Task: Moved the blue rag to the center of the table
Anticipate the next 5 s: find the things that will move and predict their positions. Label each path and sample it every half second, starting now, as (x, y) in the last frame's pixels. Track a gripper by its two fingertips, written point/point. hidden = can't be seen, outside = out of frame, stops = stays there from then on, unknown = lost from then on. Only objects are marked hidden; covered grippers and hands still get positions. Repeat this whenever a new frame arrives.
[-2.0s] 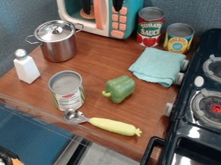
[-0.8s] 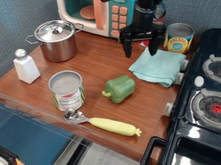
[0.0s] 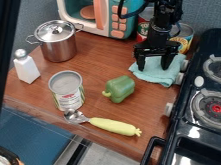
light blue rag: (158, 67) (158, 65) (147, 62) (118, 63) (102, 64) (108, 63) (114, 63) (135, 66) (148, 68) (123, 64) (94, 64)
black robot gripper: (141, 71)/(164, 70) (141, 71)/(164, 70) (129, 68)/(151, 67) (100, 69)/(122, 68) (85, 70)/(107, 69) (92, 71)/(113, 69) (99, 72)/(119, 69) (119, 75)/(140, 71) (132, 76)/(154, 72) (106, 73)/(127, 69) (78, 73)/(100, 69)

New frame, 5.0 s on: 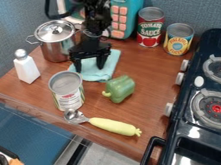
light blue rag: (94, 64) (106, 66) (118, 67) (124, 65) (129, 62) (116, 68) (92, 71) (101, 72) (111, 72) (122, 71) (134, 70)
green bell pepper: (119, 89) (119, 89) (119, 89) (119, 89) (119, 89) (119, 89) (110, 95) stops
black robot gripper: (78, 73)/(100, 69) (92, 74)/(113, 70) (105, 75)/(126, 70) (112, 74)/(132, 69) (118, 71)/(138, 66) (101, 76)/(123, 72) (75, 76)/(98, 73) (90, 79)/(112, 76) (104, 81)/(126, 77) (115, 80)/(137, 76) (127, 80)/(149, 76)

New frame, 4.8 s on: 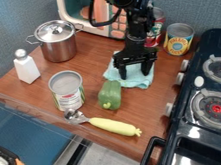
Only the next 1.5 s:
light blue rag: (130, 70) (139, 70) (142, 73) (143, 74)
black robot gripper: (124, 80)/(145, 76) (133, 80)/(154, 76) (136, 73)/(159, 70) (143, 64)/(167, 63)

